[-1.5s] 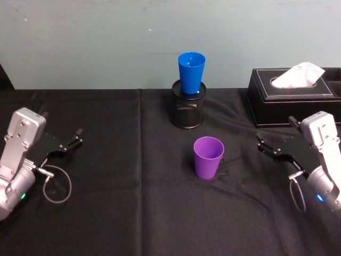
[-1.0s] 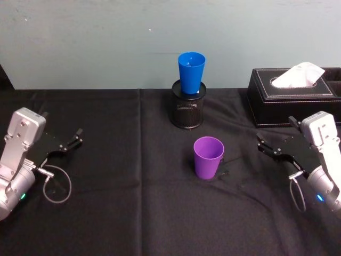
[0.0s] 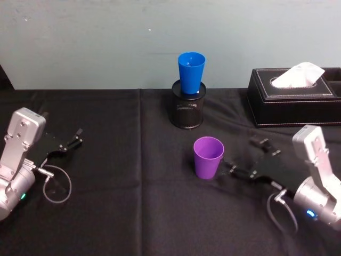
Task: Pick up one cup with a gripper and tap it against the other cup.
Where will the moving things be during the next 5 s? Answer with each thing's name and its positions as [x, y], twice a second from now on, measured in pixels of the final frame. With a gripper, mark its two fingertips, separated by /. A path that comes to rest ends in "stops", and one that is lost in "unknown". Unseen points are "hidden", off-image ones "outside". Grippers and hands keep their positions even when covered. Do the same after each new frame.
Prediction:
purple plastic cup: [208, 157] [208, 156] [208, 154] [208, 145] [207, 126] stops
robot's right gripper: [227, 162]/[250, 141] [199, 163]/[219, 143] [192, 158]/[212, 141] [193, 142]/[210, 127] [192, 124]/[210, 110] stops

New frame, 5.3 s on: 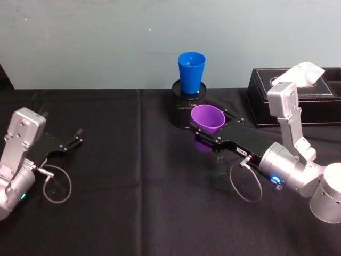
purple plastic cup: [207, 127] [207, 127] [207, 127] [207, 127] [207, 127] [207, 127] [207, 127] [207, 127] [207, 127] [204, 116] [200, 102]
robot's right gripper: [192, 125]/[210, 111] [192, 125]/[210, 111] [192, 125]/[210, 111] [192, 125]/[210, 111] [192, 125]/[210, 111] [192, 125]/[210, 111] [192, 125]/[210, 111] [192, 125]/[210, 111] [192, 125]/[210, 111] [189, 114]/[206, 101] [183, 97]/[202, 87]

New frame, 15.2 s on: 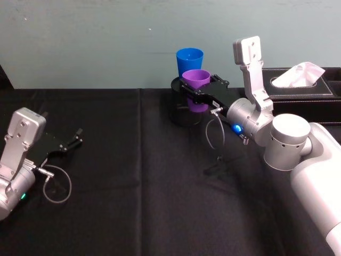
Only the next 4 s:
purple plastic cup: [197, 90] [197, 90] [197, 90] [197, 94] [201, 124] [204, 146] [206, 153] stops
robot's right gripper: [182, 82]/[202, 75] [182, 82]/[202, 75] [182, 82]/[202, 75] [182, 86]/[202, 78] [186, 123]/[207, 112] [189, 143]/[211, 134] [183, 148]/[213, 136] [202, 124]/[235, 114] [252, 125]/[287, 120]

